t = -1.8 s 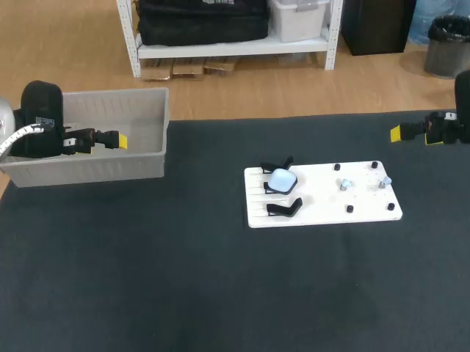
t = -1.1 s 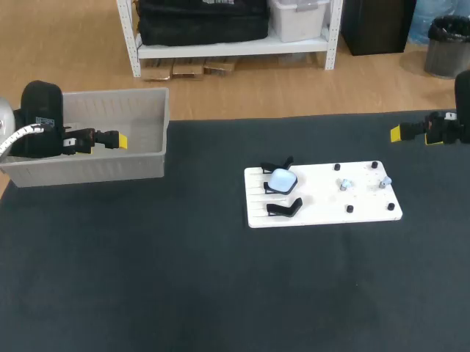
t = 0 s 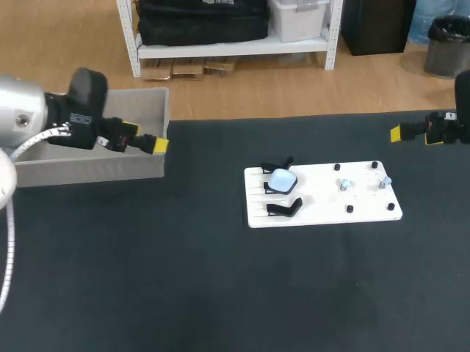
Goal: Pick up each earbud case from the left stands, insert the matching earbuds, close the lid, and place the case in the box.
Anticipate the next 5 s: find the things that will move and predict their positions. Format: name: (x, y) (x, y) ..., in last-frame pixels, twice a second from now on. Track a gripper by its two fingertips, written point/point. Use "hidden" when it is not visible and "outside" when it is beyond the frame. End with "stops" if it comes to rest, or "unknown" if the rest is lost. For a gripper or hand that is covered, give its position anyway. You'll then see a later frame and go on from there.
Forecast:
robot's left gripper: (138, 131)/(163, 145) (188, 134)/(197, 162) (222, 153)/(218, 185) (238, 163)/(233, 193) (249, 171)/(248, 192) (261, 172)/(261, 187) (266, 174)/(266, 188) (270, 175)/(270, 189) (272, 175)/(273, 188) (275, 176)/(276, 189) (278, 176)/(279, 188)

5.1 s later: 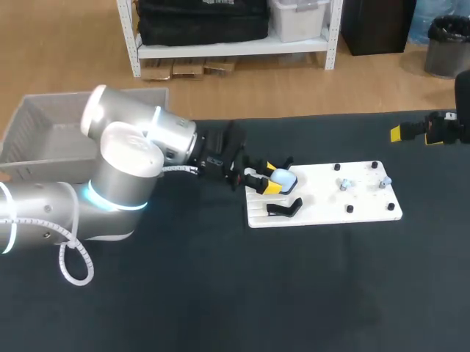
light blue earbud case: (282, 180) (281, 174) (280, 168) (280, 163) (280, 159) (289, 164) (296, 164) stops
robot's left gripper: (279, 176)/(279, 189) (278, 180)/(279, 187) (278, 159)/(278, 167) (278, 158)/(278, 166) (278, 158)/(278, 167) (289, 165)/(289, 174) (295, 163)/(295, 172) stops
robot's right gripper: (394, 139)/(426, 142) (394, 139)/(426, 142) (394, 139)/(426, 142) (394, 139)/(426, 142) (394, 139)/(426, 142) (392, 143)/(424, 145) (377, 165)/(407, 160) (362, 176)/(393, 169) (347, 183)/(379, 175) (319, 176)/(351, 169) (303, 174)/(336, 169)

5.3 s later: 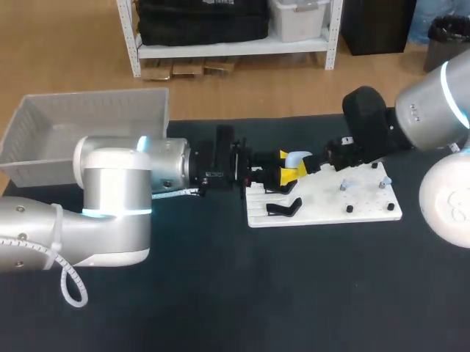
robot's right gripper: (302, 174)/(335, 169) (302, 172)/(335, 168) (302, 165)/(336, 162) (317, 149)/(350, 140) (368, 167)/(406, 153) (369, 181)/(406, 165) (381, 188)/(402, 177) (382, 188)/(397, 180) (381, 188)/(395, 182) stops

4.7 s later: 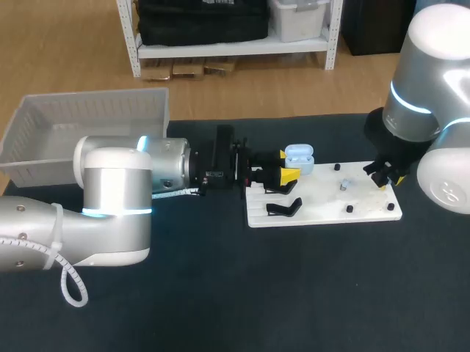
light blue earbud: (386, 181) hidden hidden hidden hidden (387, 172) (387, 154) (363, 155) (354, 151) (339, 147) (324, 145)
robot's right gripper: (382, 189)/(393, 183) (385, 189)/(394, 184) (386, 188)/(392, 185) (383, 189)/(394, 183) (385, 187)/(391, 184) (384, 175)/(390, 171) (384, 161)/(392, 158) (360, 162)/(369, 159) (360, 162)/(368, 158) (332, 152)/(342, 152) (323, 150)/(332, 149)

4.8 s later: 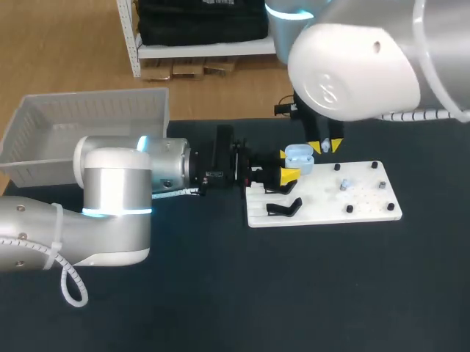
light blue earbud: (325, 145) (322, 146) (319, 146) (320, 144) (316, 141) (309, 143) (303, 150) stops
robot's right gripper: (324, 151)/(333, 150) (323, 148)/(332, 149) (317, 150)/(325, 153) (317, 149)/(325, 152) (316, 145)/(323, 148) (307, 147)/(315, 149) (303, 153)/(310, 156) stops

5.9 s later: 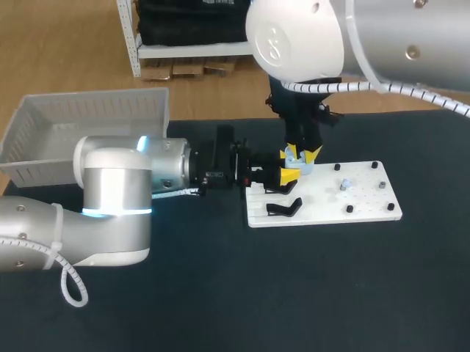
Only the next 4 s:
light blue earbud case: (299, 160) (299, 160) (299, 160) (298, 170) (294, 174) (291, 178) stops
light blue earbud: (303, 156) (304, 158) (304, 158) (303, 169) (300, 173) (297, 177) stops
robot's left gripper: (298, 163)/(299, 172) (298, 163)/(299, 171) (298, 163)/(299, 171) (298, 173)/(298, 181) (289, 182)/(290, 192) stops
robot's right gripper: (304, 161)/(310, 163) (299, 150)/(314, 156) (340, 131)/(363, 138) (350, 147)/(378, 156) (350, 156)/(373, 163) (342, 175)/(364, 178) (337, 180)/(359, 182) (338, 181)/(357, 184) (339, 185)/(356, 188)

